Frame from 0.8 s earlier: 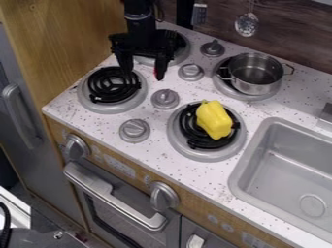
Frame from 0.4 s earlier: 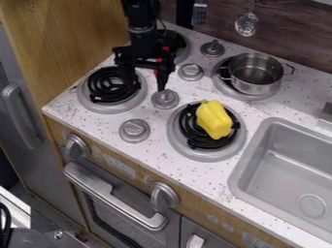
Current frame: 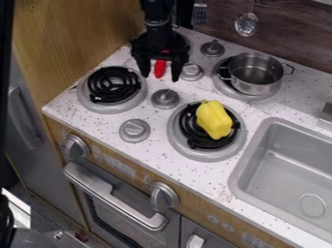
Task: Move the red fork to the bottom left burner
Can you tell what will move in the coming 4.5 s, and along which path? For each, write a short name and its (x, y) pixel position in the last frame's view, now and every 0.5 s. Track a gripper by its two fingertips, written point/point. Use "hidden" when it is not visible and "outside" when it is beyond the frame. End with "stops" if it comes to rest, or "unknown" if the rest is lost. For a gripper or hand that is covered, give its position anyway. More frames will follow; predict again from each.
red-handled fork: (164, 54) (164, 54) (164, 54) (164, 54) (164, 54) (163, 52) (150, 55) (118, 71) (116, 75) (116, 75)
black robot gripper: (145, 77)/(175, 81) (148, 70)/(177, 74) (150, 69)/(178, 73) (148, 76)/(176, 79) (148, 74)/(169, 77) (148, 72)/(164, 75) (133, 76)/(149, 79) (98, 92)/(118, 95) (92, 93)/(118, 96) (102, 64)/(130, 70)

